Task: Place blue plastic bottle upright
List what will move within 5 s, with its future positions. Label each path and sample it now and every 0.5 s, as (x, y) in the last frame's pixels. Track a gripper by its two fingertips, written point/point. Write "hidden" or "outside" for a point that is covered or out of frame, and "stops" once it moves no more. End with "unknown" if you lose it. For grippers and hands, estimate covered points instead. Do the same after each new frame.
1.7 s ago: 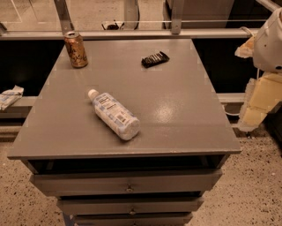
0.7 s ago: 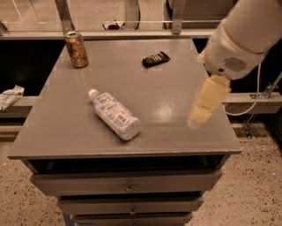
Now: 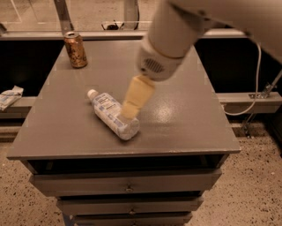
clear plastic bottle with blue label: (115, 116) (115, 116) (115, 116) (115, 116) (115, 116) (115, 116) (118, 112) (120, 104) (117, 90) (113, 67) (111, 57)
robot gripper with yellow fingers: (124, 120)/(148, 62) (92, 117)/(127, 66) (79, 116)/(121, 70) (76, 115)/(123, 75) (80, 116)/(124, 82) (87, 119)/(125, 89) (95, 115)/(122, 92) (98, 106)/(118, 89) (95, 92)/(112, 77) (89, 65)/(104, 49) (89, 55)/(104, 37)

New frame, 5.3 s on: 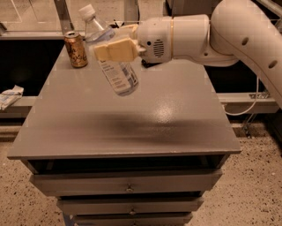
clear plastic bottle with blue label: (111, 54) (113, 54) (125, 57) (140, 59) (147, 64) (150, 70) (152, 77) (153, 82) (153, 87) (153, 90) (153, 92)
robot gripper with yellow fingers: (91, 53)/(106, 34) (94, 54)/(110, 35) (108, 57)/(125, 39) (125, 61)/(142, 41) (133, 67)/(150, 45) (137, 74)/(153, 52) (141, 80)/(156, 58) (141, 85)/(158, 63) (142, 89)/(158, 67) (144, 99)/(161, 68) (149, 119)/(166, 64)

